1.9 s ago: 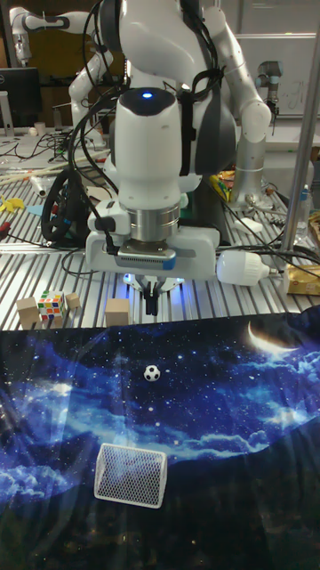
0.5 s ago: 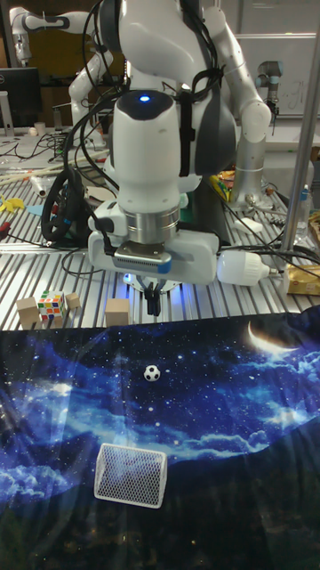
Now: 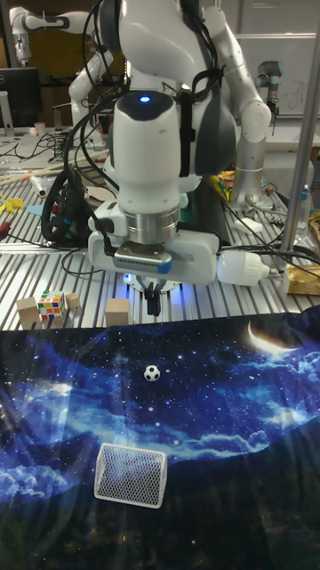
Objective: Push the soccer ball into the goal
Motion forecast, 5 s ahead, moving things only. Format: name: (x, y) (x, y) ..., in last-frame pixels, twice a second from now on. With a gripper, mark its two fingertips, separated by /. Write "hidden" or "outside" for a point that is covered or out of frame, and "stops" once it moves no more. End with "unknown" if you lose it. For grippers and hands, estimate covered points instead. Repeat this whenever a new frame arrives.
robot gripper: (150, 314)/(157, 315) (150, 314)/(157, 315) (150, 314)/(157, 315) (151, 314)/(157, 315) (153, 314)/(159, 315) (156, 314)/(162, 315) (160, 317)/(166, 318) (165, 321)/(170, 322) (169, 325)/(174, 326) (168, 329)/(174, 330) (168, 336)/(173, 337)

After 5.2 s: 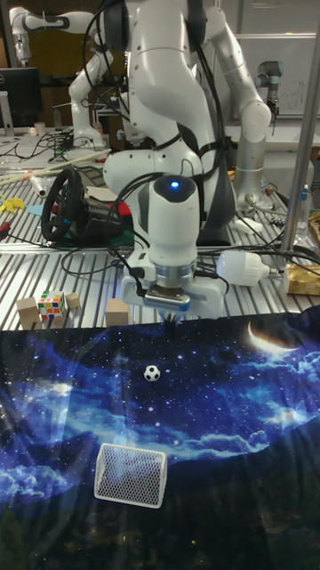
robot gripper: (167, 338)/(173, 339) (166, 342)/(171, 343) (164, 346)/(169, 347) (164, 345)/(169, 346) (164, 345)/(169, 346) (164, 345)/(169, 346) (161, 350)/(166, 351) (159, 354)/(164, 355) (157, 359)/(162, 360) (155, 363)/(160, 364) (154, 365)/(159, 366)

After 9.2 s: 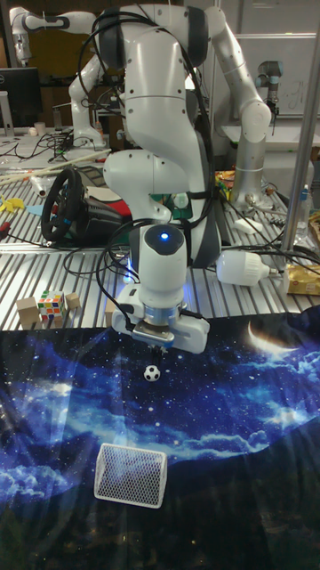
small black and white soccer ball: (152, 373) (152, 373) (152, 373) (152, 373) (152, 373) (152, 373) (152, 374) (151, 375) (150, 379) (144, 391) (138, 395)
robot gripper: (154, 365)/(159, 366) (154, 365)/(159, 366) (154, 365)/(159, 366) (154, 365)/(159, 366) (154, 365)/(159, 366) (154, 366)/(159, 367) (154, 367)/(159, 368) (153, 369)/(158, 370) (153, 372)/(158, 374) (153, 379)/(158, 380) (148, 384)/(153, 386)

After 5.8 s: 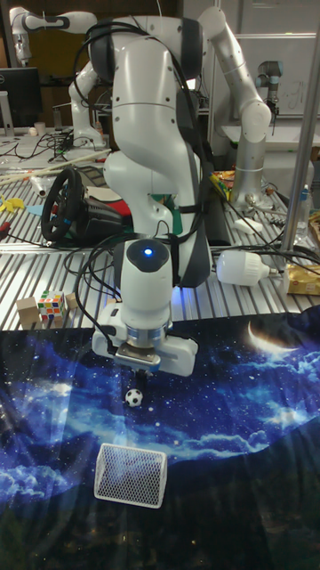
small black and white soccer ball: (134, 398) (135, 405) (136, 414) (137, 422) (139, 428) (141, 434) (140, 440) (139, 444) (139, 446) (138, 448) (138, 450)
robot gripper: (138, 390)/(143, 392) (136, 394)/(141, 396) (133, 400)/(139, 401) (132, 406)/(137, 407) (134, 413)/(139, 414) (136, 420)/(142, 421) (137, 428)/(143, 430) (138, 434)/(143, 435) (138, 436)/(143, 437) (138, 437)/(143, 439) (137, 438)/(143, 440)

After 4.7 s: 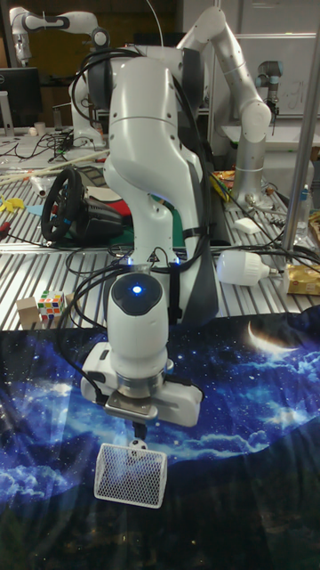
small black and white soccer ball: (138, 449) (138, 450) (137, 451) (137, 453) (136, 462) (135, 471) (135, 476) stops
robot gripper: (138, 438)/(143, 439) (137, 439)/(143, 440) (137, 440)/(142, 441) (136, 441)/(142, 443) (136, 447)/(142, 448) (136, 452)/(142, 454) (137, 454)/(143, 456) (139, 452)/(145, 454) (140, 447)/(146, 449) (140, 440)/(146, 442) (141, 433)/(147, 435)

